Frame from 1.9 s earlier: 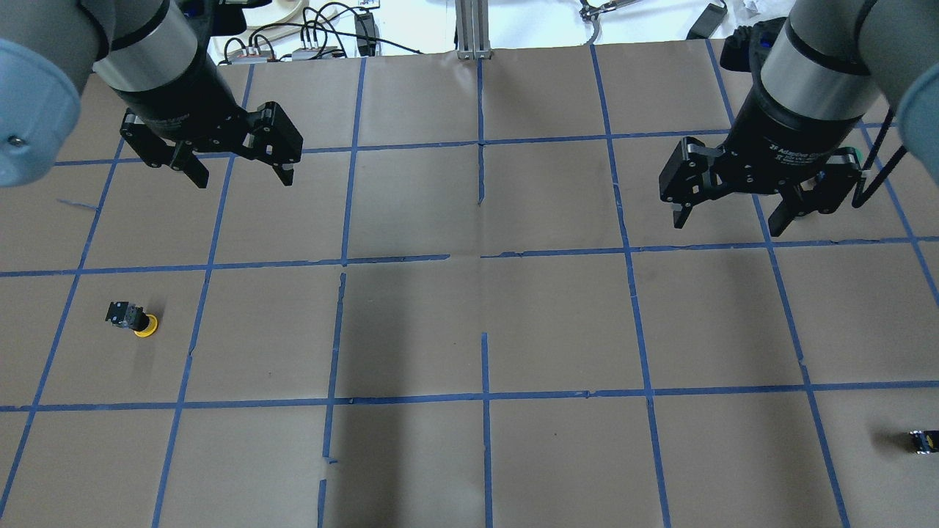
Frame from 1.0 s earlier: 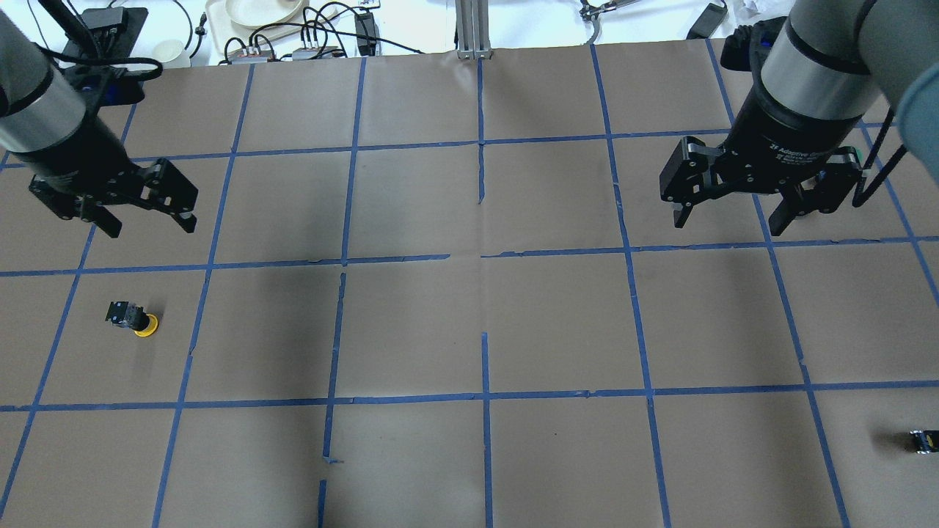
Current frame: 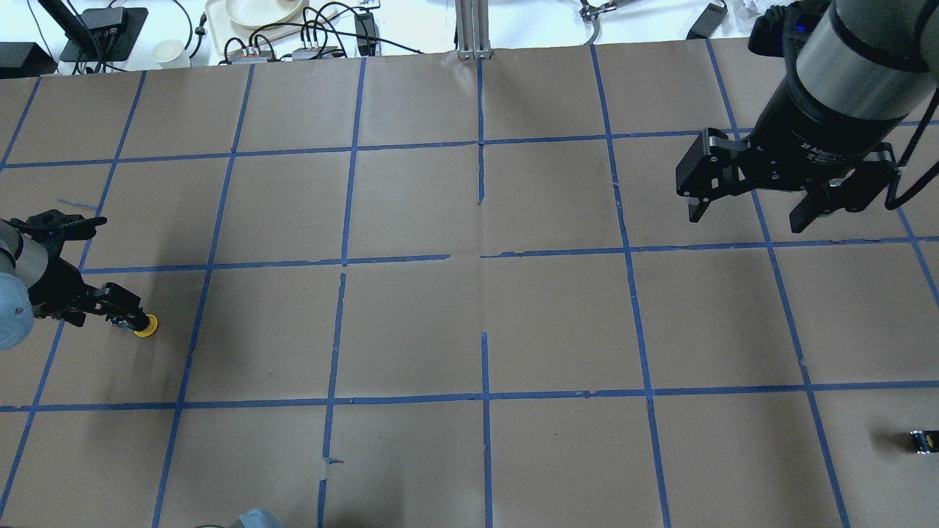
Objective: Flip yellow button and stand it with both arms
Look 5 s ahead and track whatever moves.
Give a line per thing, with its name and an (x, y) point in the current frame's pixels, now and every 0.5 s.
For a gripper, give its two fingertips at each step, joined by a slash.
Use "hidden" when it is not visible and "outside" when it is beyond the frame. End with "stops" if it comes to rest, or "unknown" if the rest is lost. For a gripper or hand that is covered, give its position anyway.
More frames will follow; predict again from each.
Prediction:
yellow push button: (132, 318) (139, 305) (145, 292) (197, 274) (316, 238) (415, 197) (474, 145) (505, 129) (510, 126) stops
robot's left gripper: (73, 325)/(128, 323) (93, 330)/(131, 329) (104, 306)/(122, 306) (159, 288)/(175, 286) (286, 266)/(298, 257) (415, 212)/(422, 196) (475, 162)/(478, 137) (496, 156)/(498, 131) stops
robot's right gripper: (696, 217)/(788, 226) (700, 216)/(794, 225) (709, 240)/(805, 248) (706, 242)/(800, 250) (706, 224)/(793, 249) (660, 166)/(720, 227) (607, 101)/(647, 184) (583, 54)/(612, 154) (571, 63)/(596, 168) (551, 64)/(573, 171) (542, 55)/(559, 156)

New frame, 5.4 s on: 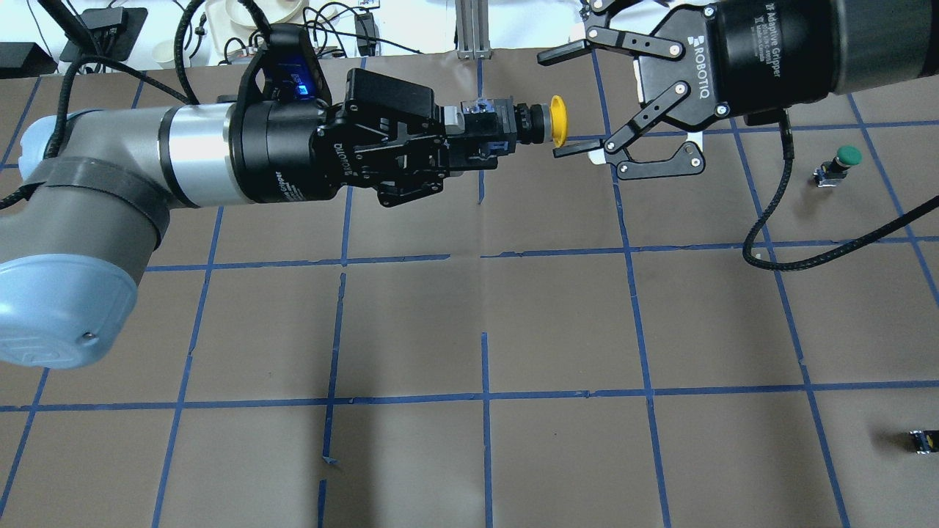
yellow push button: (512, 125) (509, 121) (509, 121) (537, 139) (605, 157) (732, 196) (852, 236) (883, 261) (883, 279) (878, 287) (880, 293)
robot's left gripper: (500, 153)/(502, 128) (500, 153)/(503, 128) (497, 162)/(501, 120) (481, 173)/(488, 99) (441, 196)/(474, 148) (364, 204)/(421, 182) (245, 218)/(320, 212) (215, 205)/(292, 189) (198, 198)/(277, 183) stops
robot's right gripper: (540, 61)/(556, 154) (536, 89)/(545, 139) (536, 90)/(545, 139) (556, 107)/(567, 153) (632, 129)/(649, 163) (749, 186)/(776, 203) (848, 207)/(875, 209) (883, 251)/(907, 244) (881, 272)/(903, 266) (879, 278)/(900, 271) (882, 286)/(902, 278)

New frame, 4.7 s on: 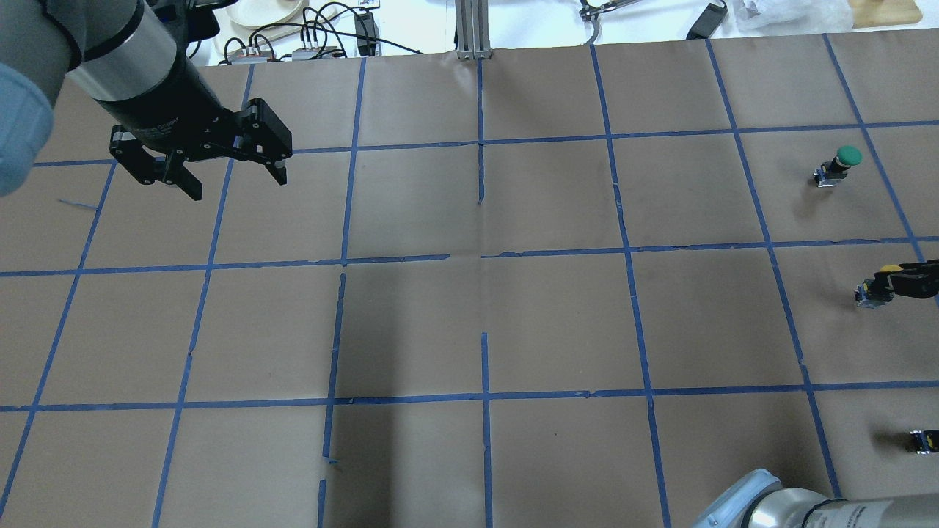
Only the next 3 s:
robot's right gripper: (880, 280)/(901, 273) (881, 287)/(903, 280) (888, 296)/(936, 282) (927, 253)/outside (875, 173)/outside (724, 178)/(809, 193) (690, 213)/(775, 220)

